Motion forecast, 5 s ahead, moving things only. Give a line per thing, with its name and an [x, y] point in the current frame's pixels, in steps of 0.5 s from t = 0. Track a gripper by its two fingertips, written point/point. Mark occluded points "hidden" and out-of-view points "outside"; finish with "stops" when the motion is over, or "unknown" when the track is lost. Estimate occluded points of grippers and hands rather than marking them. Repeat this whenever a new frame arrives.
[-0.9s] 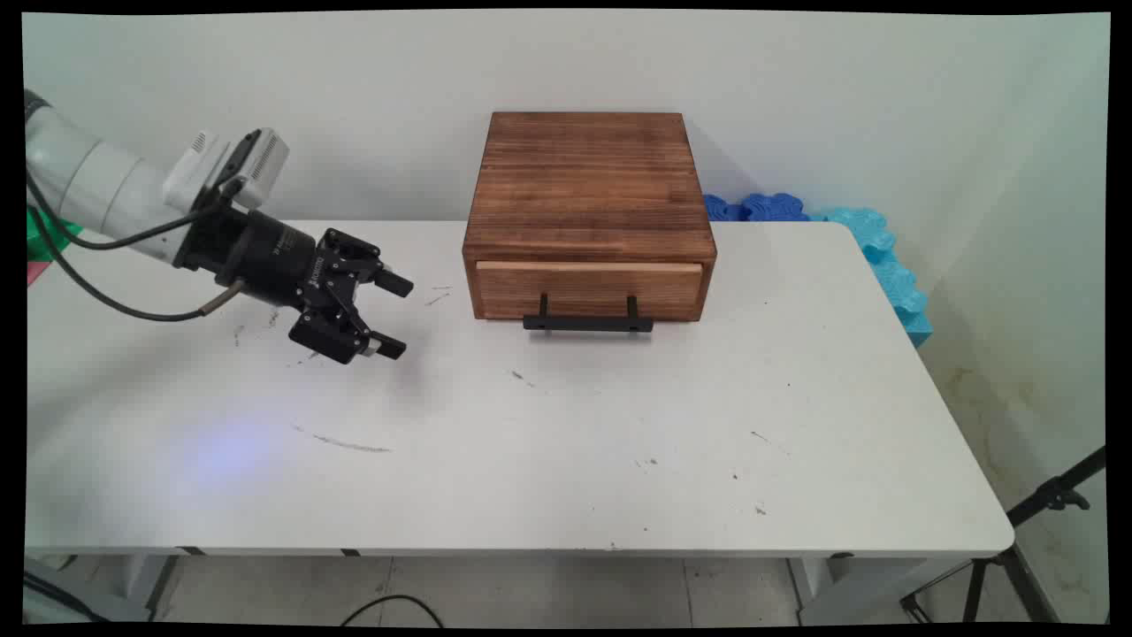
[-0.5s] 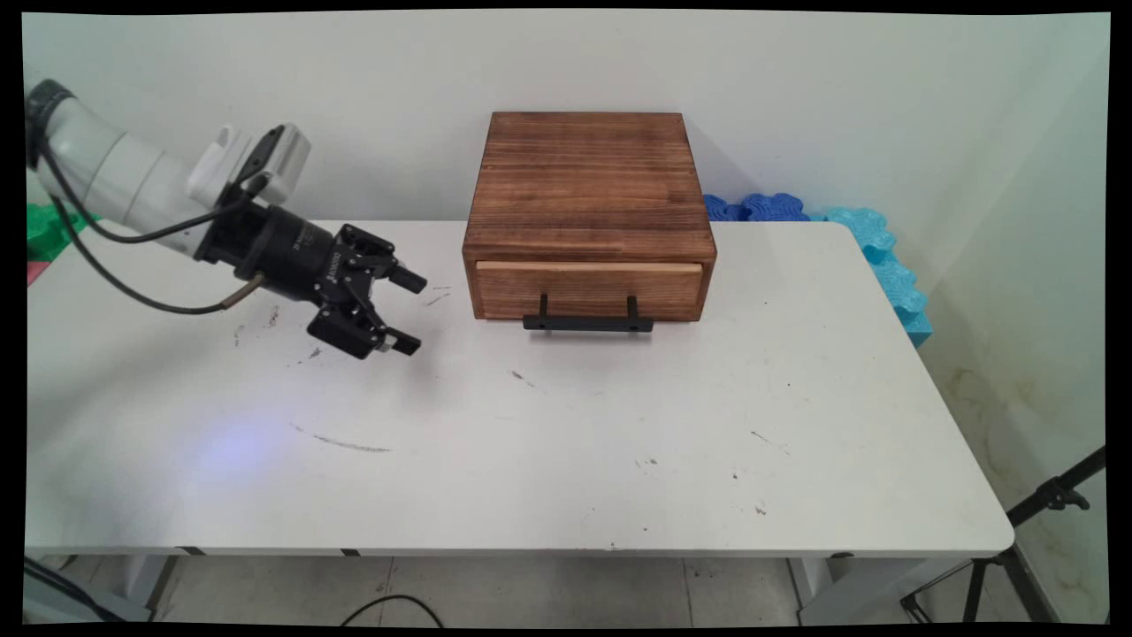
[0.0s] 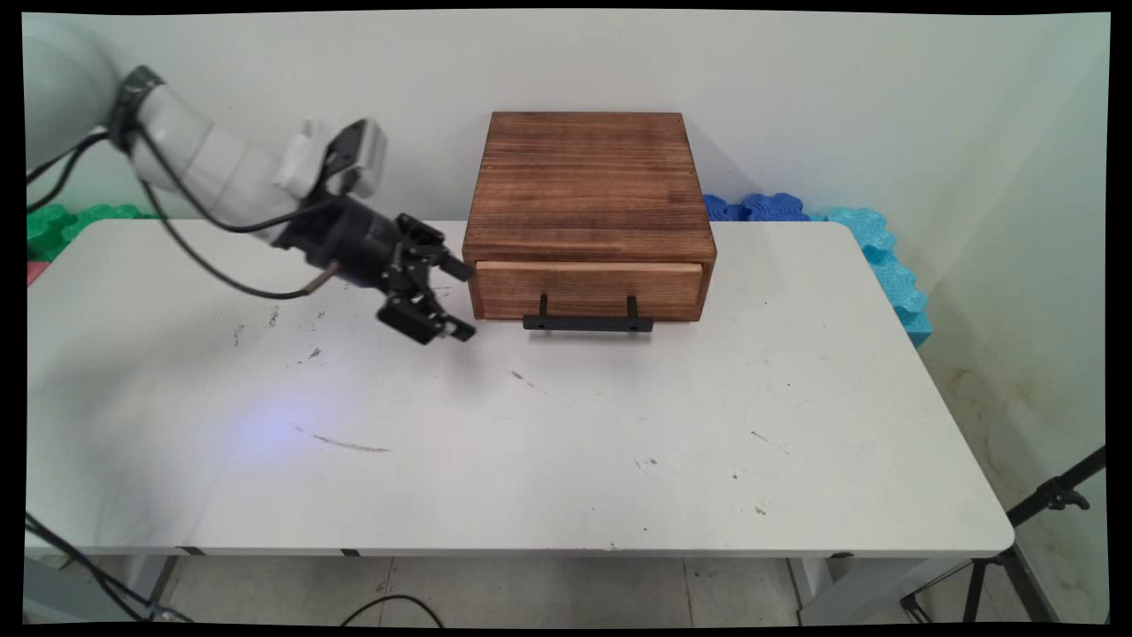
wooden drawer with black handle: [589, 241] [589, 241] [589, 241] [589, 241] [589, 243] [589, 246] [589, 258] [589, 277] [590, 298] [591, 319] [592, 341]
black snack packet: hidden hidden hidden hidden hidden hidden [649, 273] [650, 285] [652, 307] [654, 328] [656, 349]
black two-finger gripper: [472, 274]/[472, 334] [535, 275]/[537, 334] [574, 293]/[579, 353] [589, 312]/[595, 370] [594, 320]/[600, 380] [599, 329]/[605, 389] [601, 346]/[607, 408] [602, 372]/[610, 436] [603, 401]/[612, 469] [605, 431]/[615, 503] [606, 460]/[617, 533]

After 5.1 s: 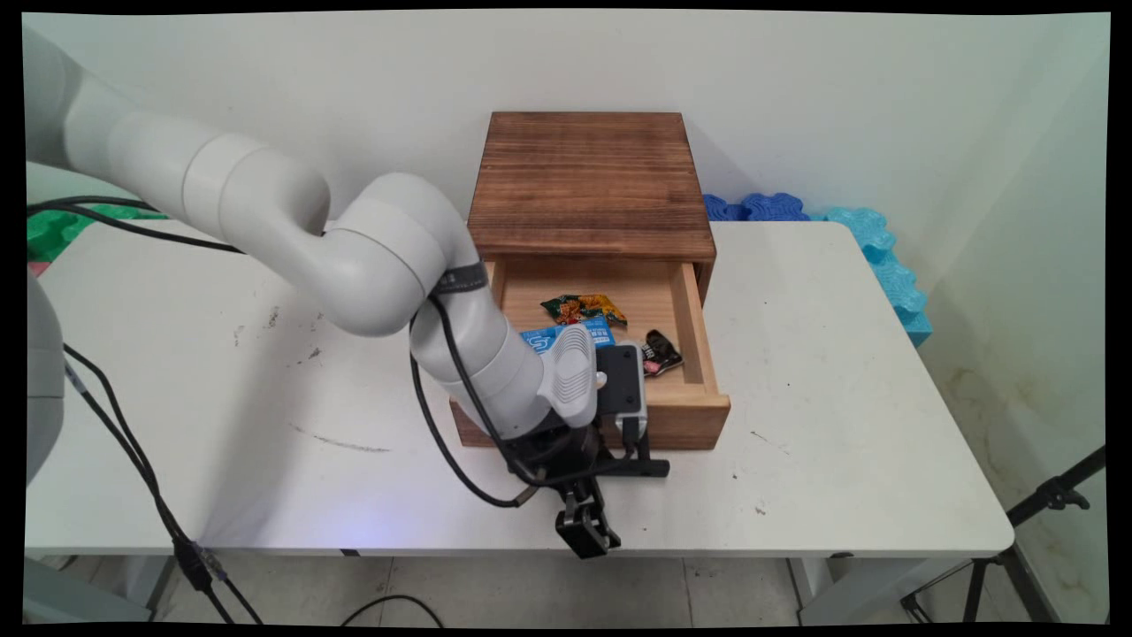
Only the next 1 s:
wooden drawer with black handle: [592, 347] [594, 367] [596, 384]
orange and green snack packet: [584, 310] [584, 326] [584, 340]
blue snack packet: [566, 341] [566, 360] [566, 375]
black snack packet: [656, 354] [658, 374] [658, 389]
black two-finger gripper: [607, 467]/[617, 541] [607, 493]/[615, 571] [605, 517]/[612, 595]

